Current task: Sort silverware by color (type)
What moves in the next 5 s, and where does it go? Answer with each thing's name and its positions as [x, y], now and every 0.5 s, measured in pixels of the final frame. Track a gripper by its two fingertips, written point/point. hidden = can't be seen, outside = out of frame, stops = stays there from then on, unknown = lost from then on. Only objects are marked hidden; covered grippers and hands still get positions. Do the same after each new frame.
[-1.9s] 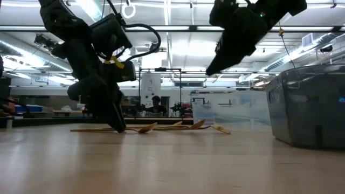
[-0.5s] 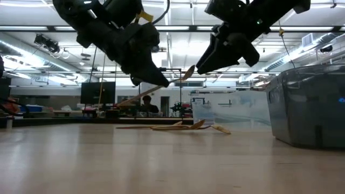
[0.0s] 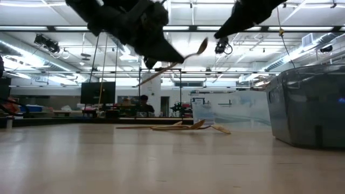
orange spoon: [176, 63] [194, 49] [203, 43] [200, 48] [210, 28] [228, 20] [253, 40] [255, 71] [262, 121] [266, 132] [267, 132]
gray translucent plastic bin: [312, 106] [312, 106] [312, 106] [312, 106] [304, 106] [283, 106] [269, 107] stops
robot's left gripper: [182, 61]/[182, 60] [207, 37]/[207, 37] [213, 36]/[213, 36] [202, 50]/[202, 50] [219, 16]/[219, 16] [231, 19]/[231, 18] [258, 39]/[258, 38] [257, 69]/[257, 69] [251, 92]/[251, 91] [242, 64]/[242, 58] [203, 83]/[202, 81]
robot's right gripper: [214, 38]/[215, 37] [258, 49]/[253, 57] outside outside outside outside outside outside outside outside outside

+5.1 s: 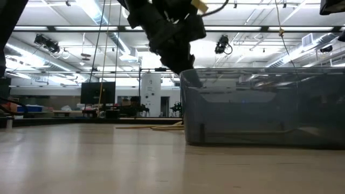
orange spoon: [177, 127] [177, 127] [177, 127] [177, 127] [175, 126] [176, 106] [202, 79] [228, 53] [250, 50] [254, 88] [258, 126]
robot's left gripper: [200, 86]/[198, 84] [177, 113]/[174, 113] [175, 120]/[172, 121] [171, 126]/[167, 127] [164, 134]/[164, 134] [172, 109]/[172, 109] [197, 80]/[197, 80] [224, 33]/[224, 32] [235, 64]/[235, 63] [235, 100]/[234, 100] [233, 94]/[231, 93]
robot's right gripper: outside outside/[342, 78] [344, 72]/[336, 76] [337, 69]/[330, 74] [333, 68]/[327, 73] [333, 68]/[326, 73] [327, 71]/[321, 74] outside/[344, 84] [339, 80]/[334, 81] [335, 78]/[331, 80] [332, 77]/[328, 78]

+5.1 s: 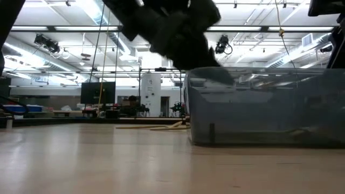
orange spoon: [191, 129] [191, 129] [191, 129] [191, 129] [191, 129] [190, 126] [198, 101] [224, 70] [252, 60] [269, 73] [267, 107]
robot's left gripper: [232, 84]/[231, 83] [216, 66]/[215, 63] [193, 99]/[192, 99] [187, 117]/[187, 118] [182, 129]/[182, 130] [177, 134]/[177, 135] [192, 105]/[191, 104] [215, 67]/[215, 67] [237, 47]/[237, 46] [250, 84]/[250, 84] [243, 97]/[244, 94]
robot's right gripper: [331, 76]/[327, 78] [329, 75]/[325, 77] [328, 75]/[323, 77] [325, 74]/[321, 76] [324, 74]/[320, 76] [324, 74]/[320, 76] [324, 74]/[320, 76] [326, 75]/[322, 76] outside/[341, 76] outside/[343, 73] outside/[340, 71]

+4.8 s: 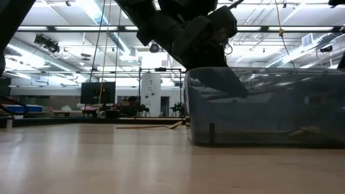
orange spoon: [265, 91] [271, 132] stops
robot's left gripper: [245, 94]/[245, 93] [240, 78]/[240, 73] [215, 82]/[215, 79] [197, 102]/[196, 101] [193, 87]/[193, 86] [179, 82]/[178, 81] [162, 83]/[161, 83] [157, 84]/[157, 83] [156, 79]/[156, 77] [140, 80]/[139, 79] [144, 101]/[143, 101]
robot's right gripper: outside/[341, 71] [344, 68]/[337, 70] [343, 68]/[336, 70] [343, 68]/[336, 70] [341, 68]/[335, 70] [333, 66]/[330, 69] [298, 41]/[297, 45] [258, 43]/[258, 45] [215, 47]/[217, 47] [202, 48]/[203, 50] [206, 57]/[208, 58]

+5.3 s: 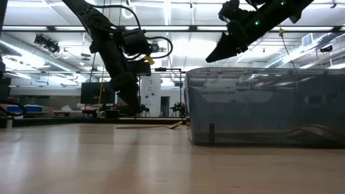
orange fork: [150, 126] [150, 126] [150, 126] [149, 126] [147, 126] [149, 116] [152, 102] [167, 82] [180, 64] [195, 53] [207, 44]
robot's left gripper: [141, 112]/[140, 112] [144, 115]/[144, 115] [155, 120]/[156, 120] [153, 131]/[154, 131] [151, 132]/[151, 132] [153, 115]/[154, 115] [159, 102]/[159, 102] [174, 82]/[174, 82] [187, 63]/[187, 62] [202, 52]/[203, 51] [214, 43]/[214, 42]
robot's right gripper: [206, 60]/[208, 61] [206, 61]/[207, 62] [206, 59]/[207, 61] [204, 57]/[206, 59] [204, 56]/[205, 58] [204, 56]/[205, 59] [205, 56]/[206, 59] [225, 43]/[226, 47] [242, 48]/[243, 52] [246, 42]/[246, 46] [246, 40]/[247, 44]

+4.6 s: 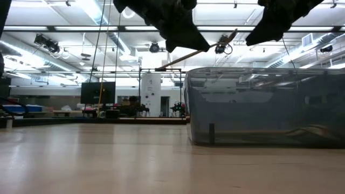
orange fork: [198, 52] [209, 41] [233, 30] [246, 47] [259, 70] [261, 92] [263, 114] [264, 128] [265, 130] stops
robot's left gripper: [207, 49]/[207, 48] [216, 39]/[216, 38] [240, 27]/[241, 25] [250, 46]/[251, 45] [264, 68]/[264, 67] [258, 106]/[258, 106] [256, 122]/[257, 122] [254, 120]/[258, 119] [248, 56]/[252, 51] [217, 29]/[219, 22] [169, 21]/[168, 14]
robot's right gripper: [246, 41]/[247, 45] [246, 40]/[247, 44] [246, 41]/[247, 44] [245, 40]/[246, 43] [245, 40]/[246, 43] [244, 39]/[245, 43] [245, 39]/[245, 43] [245, 39]/[246, 43] [249, 28]/[248, 33] [264, 8]/[263, 14] [277, 5]/[275, 9]

